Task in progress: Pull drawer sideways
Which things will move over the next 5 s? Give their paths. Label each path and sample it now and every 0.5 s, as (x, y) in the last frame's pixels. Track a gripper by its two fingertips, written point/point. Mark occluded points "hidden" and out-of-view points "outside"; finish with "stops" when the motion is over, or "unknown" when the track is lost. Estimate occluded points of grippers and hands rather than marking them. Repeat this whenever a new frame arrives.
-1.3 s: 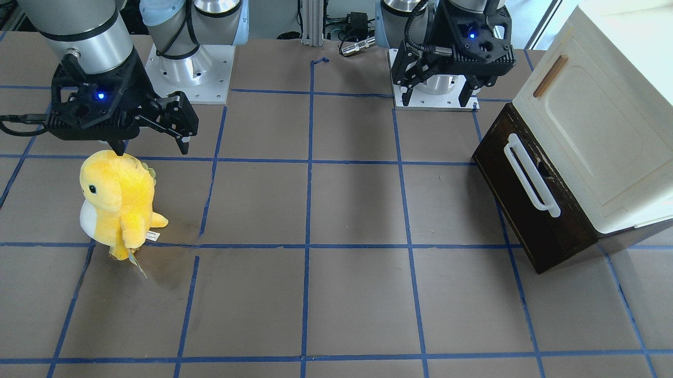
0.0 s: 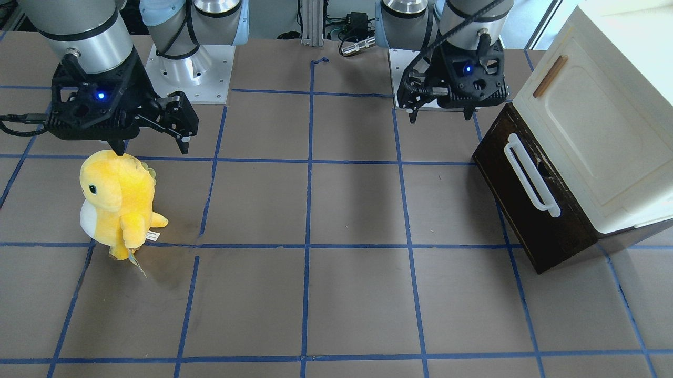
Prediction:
robot's left gripper: (462, 116)/(413, 119) (477, 127)/(434, 142) (500, 141)/(462, 157) (512, 158)/(479, 170) (521, 169)/(489, 180) (534, 171)/(501, 182) (538, 171)/(507, 182) (537, 170)/(515, 178) (534, 171)/(521, 176) (531, 172)/(524, 175) (529, 173)/(522, 175)

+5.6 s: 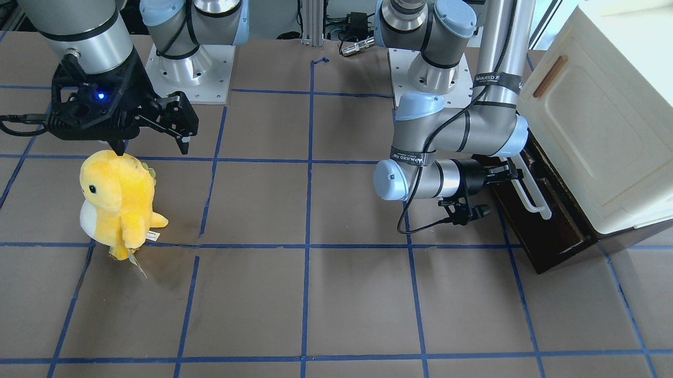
dark brown drawer with white handle: (568, 183) (564, 184) (560, 185) (556, 185) (552, 186) (549, 186) (546, 186) (543, 187) (539, 187) (535, 188) (533, 189)
robot's left gripper: (523, 174)/(516, 177) (518, 176)/(511, 179) (513, 178)/(506, 180) (507, 179)/(500, 182) (501, 180)/(494, 182) (497, 181)/(490, 183) (495, 181)/(488, 184) (490, 182)/(484, 184) (485, 182)/(478, 185) (481, 183)/(474, 185) (479, 183)/(472, 185)

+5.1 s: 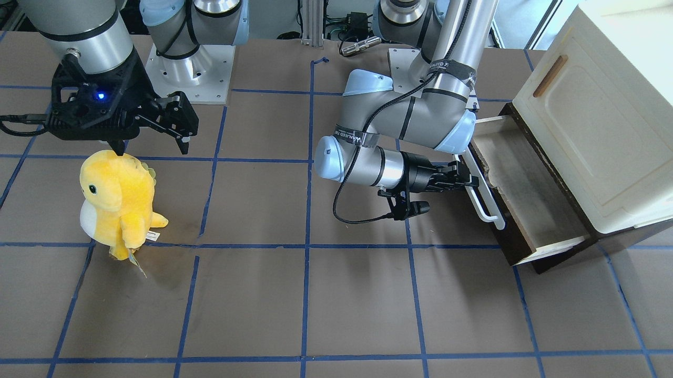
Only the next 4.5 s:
robot's left gripper: (478, 183)/(472, 185) (484, 178)/(458, 188) (480, 173)/(448, 184) (471, 149)/(428, 155) (473, 102)/(423, 108) (482, 90)/(429, 96) (480, 91)/(428, 95) (474, 95)/(423, 97) (473, 117)/(421, 118) (462, 127)/(411, 127)

